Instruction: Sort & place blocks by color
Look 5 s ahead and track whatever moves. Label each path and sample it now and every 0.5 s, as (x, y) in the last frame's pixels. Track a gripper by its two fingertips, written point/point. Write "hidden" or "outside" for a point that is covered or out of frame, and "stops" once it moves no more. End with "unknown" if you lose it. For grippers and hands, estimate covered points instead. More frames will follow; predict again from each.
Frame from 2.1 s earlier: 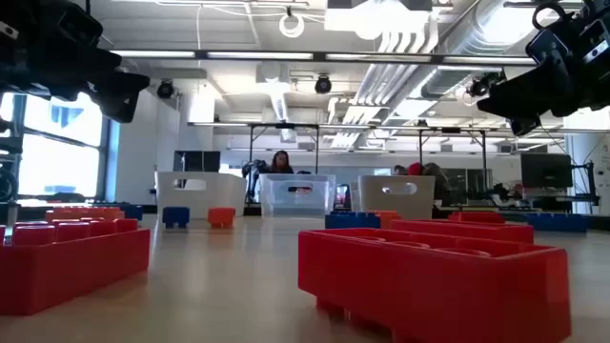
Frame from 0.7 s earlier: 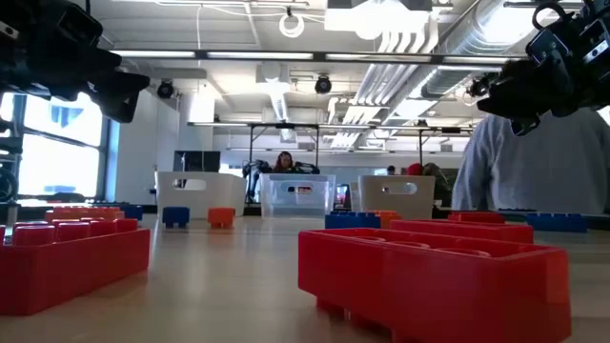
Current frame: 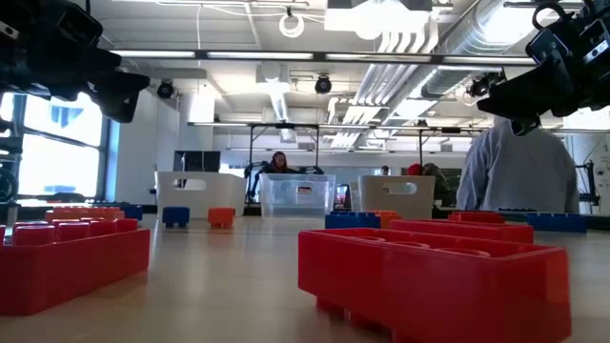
robot's left gripper: (151, 85)/(128, 69) (151, 85)/(128, 69) (151, 85)/(128, 69) (160, 74)/(142, 51) (160, 68)/(143, 43) (164, 72)/(149, 48) (166, 75)/(153, 51) stops
robot's right gripper: (489, 96)/(479, 106) (489, 96)/(479, 106) (488, 97)/(479, 106) (487, 93)/(479, 107) (479, 84)/(473, 98) (472, 78)/(468, 90) (474, 34)/(469, 49) (460, 66)/(461, 79) (460, 134)/(460, 141) (465, 183)/(463, 184) (466, 211)/(459, 208)

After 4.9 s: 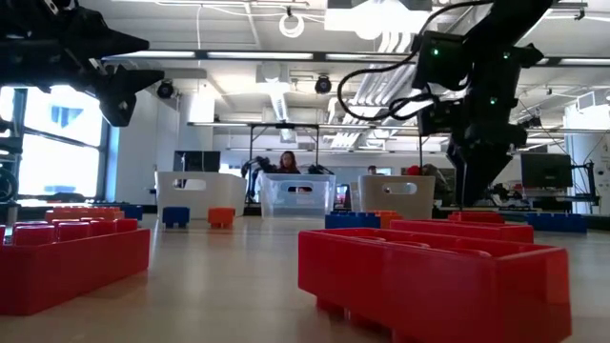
red toy brick: (477, 218) (477, 219) (478, 219) (466, 207) (414, 163) (384, 138) (389, 154) (394, 170) (398, 176) hidden hidden
robot's left gripper: (166, 76)/(154, 52) (166, 76)/(154, 52) (166, 78)/(154, 55) (166, 86)/(156, 63) (167, 97)/(159, 76) (159, 98)/(158, 83) (152, 117)/(156, 104) (137, 146)/(145, 139) (115, 175)/(124, 172) (107, 185)/(116, 183) (100, 199)/(107, 201)
robot's right gripper: (466, 208)/(459, 206) (465, 215)/(457, 210) (474, 233)/(466, 228) (465, 219)/(462, 217) (397, 159)/(399, 161) (372, 129)/(378, 131) (377, 156)/(384, 158) (383, 170)/(391, 172) (389, 176)/(397, 177) (389, 176)/(400, 178) (381, 171)/(397, 174)

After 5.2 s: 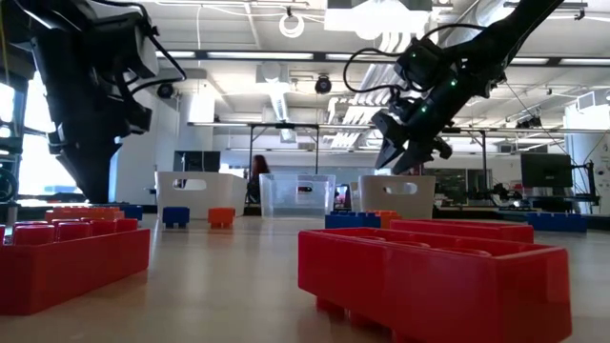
blue toy brick: (118, 212) (120, 212) (120, 212) (123, 212) (146, 175) (190, 134) (206, 114) (202, 136) (199, 157) (195, 178) (195, 178)
robot's left gripper: (102, 202)/(110, 204) (104, 212)/(111, 217) (104, 219)/(109, 226) (109, 216)/(112, 220) (135, 183)/(139, 183) (181, 144)/(187, 142) (197, 122)/(203, 120) (198, 146)/(205, 146) (201, 174)/(208, 175) (200, 181)/(207, 182) (198, 181)/(209, 182)
robot's right gripper: (376, 168)/(391, 172) (375, 168)/(387, 172) (375, 167)/(384, 171) (369, 132)/(376, 137) (356, 114)/(362, 121) (341, 77)/(346, 86) (343, 66)/(350, 73) (353, 109)/(361, 117) (352, 144)/(361, 150) (366, 180)/(377, 184) (369, 182)/(380, 185)

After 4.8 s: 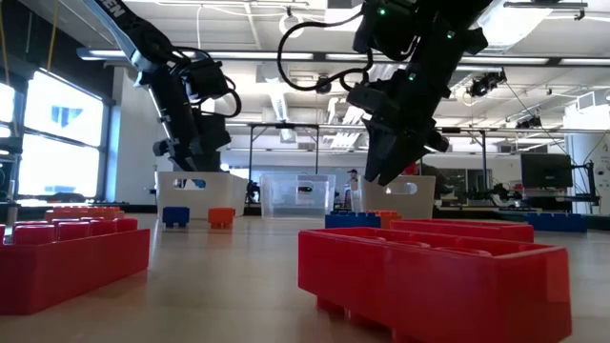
orange toy brick: (379, 220) (379, 220) (379, 220) (379, 220) (379, 220) (366, 211) (332, 173) (298, 135) (307, 157) (312, 170) (310, 186)
robot's left gripper: (199, 181)/(208, 182) (207, 173)/(219, 173) (212, 133)/(223, 130) (218, 122)/(227, 116) (219, 121)/(228, 115) (219, 121)/(229, 115) (218, 122)/(227, 117) (218, 122)/(227, 117) (216, 123)/(226, 117) (201, 128)/(210, 120) (178, 122)/(181, 109)
robot's right gripper: (368, 181)/(379, 185) (368, 181)/(380, 185) (367, 187)/(387, 192) (374, 221)/(394, 221) (381, 224)/(393, 225) (368, 212)/(379, 214) (319, 171)/(328, 176) (301, 139)/(309, 143) (308, 162)/(316, 164) (310, 176)/(319, 179) (309, 177)/(320, 180)

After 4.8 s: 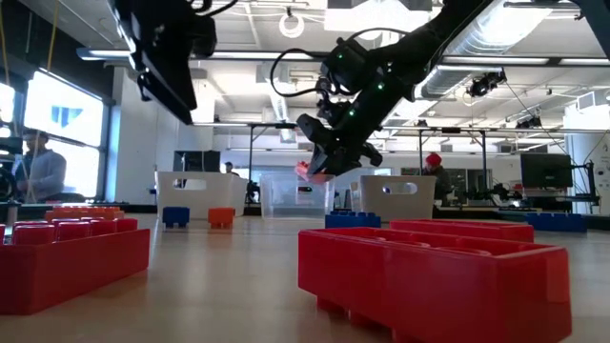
orange toy brick: (314, 173) (305, 205) (303, 212) stops
robot's left gripper: (192, 124)/(197, 113) (165, 117)/(163, 102) (142, 107)/(127, 89) (122, 78)/(68, 64) (108, 41)/(34, 22) (62, 47)/outside (13, 132)/outside outside (2, 216)/outside (24, 214)/outside (5, 217)/outside
robot's right gripper: (309, 177)/(319, 180) (307, 175)/(322, 179) (304, 151)/(319, 158) (300, 142)/(314, 149) (296, 139)/(310, 147) (289, 134)/(304, 145) (278, 121)/(294, 136) (275, 114)/(292, 131) stops

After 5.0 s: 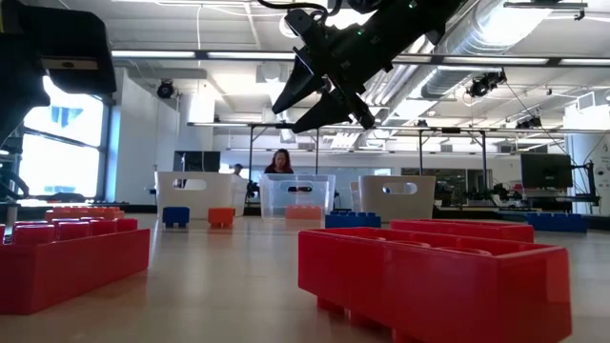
red toy brick: hidden hidden hidden hidden (45, 215) (155, 148) (243, 108) (272, 90) (288, 75) (312, 88) (341, 116)
robot's left gripper: (5, 217)/outside (5, 220)/outside (10, 272)/outside (22, 259)/outside (79, 251)/(54, 255) (170, 168)/(157, 171) (241, 133)/(237, 136) (279, 103)/(277, 104) (289, 93)/(288, 93) (285, 101)/(286, 102) (271, 119)/(275, 123)
robot's right gripper: (274, 112)/(292, 130) (274, 112)/(292, 130) (273, 111)/(291, 129) (273, 110)/(290, 128) (273, 96)/(284, 116) (287, 54)/(290, 78) (294, 48)/(291, 62) (292, 58)/(292, 67) (292, 63)/(293, 66) (296, 82)/(298, 85) (334, 126)/(337, 125)

